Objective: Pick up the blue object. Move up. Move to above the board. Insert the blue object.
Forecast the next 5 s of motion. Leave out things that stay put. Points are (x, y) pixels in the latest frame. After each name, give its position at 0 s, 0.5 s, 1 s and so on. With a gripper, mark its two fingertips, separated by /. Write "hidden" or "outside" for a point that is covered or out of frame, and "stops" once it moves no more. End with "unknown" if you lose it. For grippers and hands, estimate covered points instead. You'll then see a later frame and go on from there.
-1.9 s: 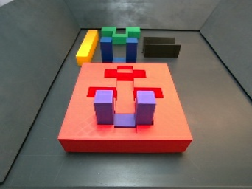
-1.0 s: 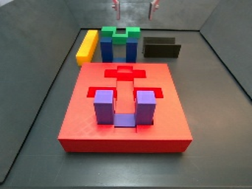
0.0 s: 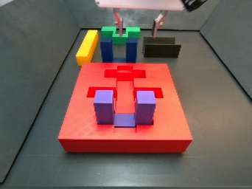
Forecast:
blue U-shaped block: (119, 53) (119, 53) (119, 53) (120, 53) (120, 53) (123, 52) (123, 52) (125, 51) (125, 45) (126, 27) (122, 1)
gripper: (153, 35)/(122, 34) (148, 39)/(118, 38) (150, 39)/(120, 38) (154, 45)/(125, 43) (149, 51)/(121, 49) (142, 51)/(129, 50) (143, 49)/(130, 49) (143, 49)/(131, 48) (143, 49)/(130, 48) (146, 21)/(131, 21) outside

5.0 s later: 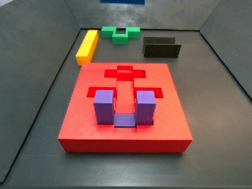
blue U-shaped block: (122, 1) hidden (118, 0) (126, 2) (140, 6) (154, 29) (151, 42) (142, 44) (140, 50) (138, 53) (133, 52)
gripper: outside outside outside outside outside (181, 14)/(162, 16) (174, 35)/(157, 37) (166, 33)/(147, 34) (167, 43)/(149, 45) (163, 42)/(146, 45) (157, 44)/(140, 44)

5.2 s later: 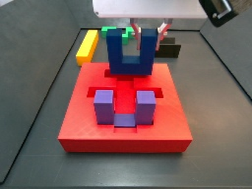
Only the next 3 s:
blue U-shaped block: (132, 52) (129, 54) (127, 53) (125, 55) (126, 56) (127, 60) (126, 66)
gripper: (156, 47)/(139, 47) (153, 46)/(136, 46) (151, 47)/(134, 48) (149, 49)/(133, 49) (150, 49)/(134, 50) (150, 54)/(134, 53) (148, 63)/(133, 63)

